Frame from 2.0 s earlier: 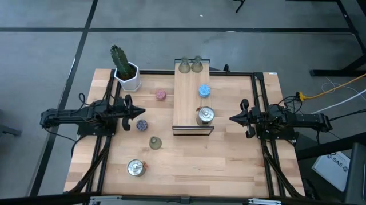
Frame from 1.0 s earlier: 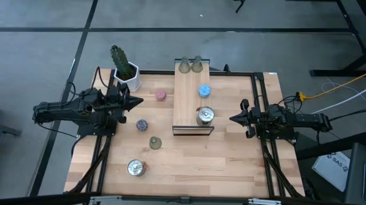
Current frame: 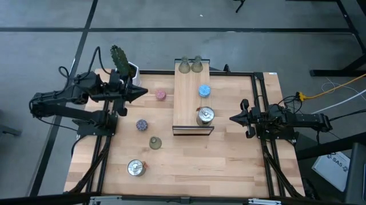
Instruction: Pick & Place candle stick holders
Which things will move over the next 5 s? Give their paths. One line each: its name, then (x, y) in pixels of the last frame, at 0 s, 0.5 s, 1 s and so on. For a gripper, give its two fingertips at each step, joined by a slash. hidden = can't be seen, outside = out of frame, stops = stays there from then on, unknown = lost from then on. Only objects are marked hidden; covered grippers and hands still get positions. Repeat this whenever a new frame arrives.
robot's left gripper: (148, 89)/(148, 90) (152, 92)/(152, 92) (158, 102)/(158, 102) (161, 102)/(161, 102) (158, 93)/(158, 93) (157, 84)/(157, 84) (157, 91)/(158, 93) (158, 93)/(158, 98) (155, 93)/(155, 104) (154, 86)/(155, 100) (154, 85)/(155, 99)

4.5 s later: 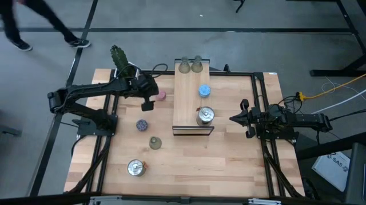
robot's left gripper: (154, 86)/(155, 100) (154, 85)/(155, 99) (155, 83)/(158, 97) (157, 84)/(161, 97) (157, 85)/(161, 98) (159, 85)/(161, 98) (161, 88)/(162, 100) (161, 89)/(163, 101) (161, 89)/(163, 100) stops

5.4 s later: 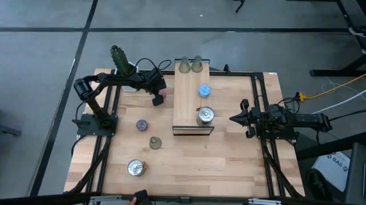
pink patterned candle holder: (161, 95) (161, 95) (160, 94) (159, 94) (158, 95) (157, 96) (160, 89) (165, 84) (173, 83) (179, 84) (185, 89)
robot's left gripper: (161, 89)/(164, 98) (161, 89)/(164, 98) (161, 90)/(163, 98) (159, 89)/(162, 98) (157, 89)/(160, 97) (157, 91)/(160, 100) (160, 83)/(162, 93) (165, 78)/(167, 88) (173, 77)/(175, 87) (180, 78)/(181, 89) (186, 84)/(187, 94)

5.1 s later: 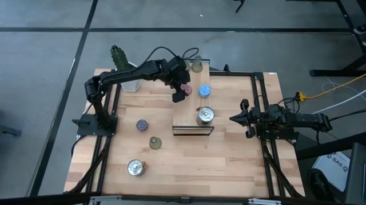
robot's left gripper: (187, 84)/(188, 94) (190, 86)/(191, 96) (190, 85)/(191, 96) (189, 85)/(191, 96) (189, 83)/(191, 96) (183, 81)/(185, 95) (180, 82)/(180, 94) (180, 87)/(179, 93) (182, 89)/(182, 92) (183, 91)/(183, 92) (186, 90)/(186, 90)

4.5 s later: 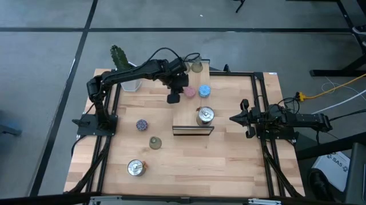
robot's left gripper: (183, 91)/(183, 92) (186, 90)/(186, 90) (187, 90)/(187, 90) (183, 90)/(183, 90) (185, 92)/(185, 92) (187, 93)/(187, 93) (182, 93)/(182, 94) (176, 93)/(176, 93) (170, 101)/(170, 101) (157, 113)/(157, 113) (151, 118)/(150, 119)

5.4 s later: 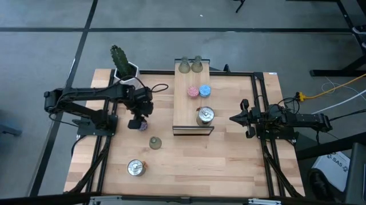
robot's left gripper: (148, 117)/(147, 122) (147, 115)/(144, 125) (147, 114)/(143, 128) (144, 115)/(140, 129) (143, 114)/(141, 128) (139, 116)/(135, 129) (143, 116)/(140, 129) (144, 117)/(142, 130) stops

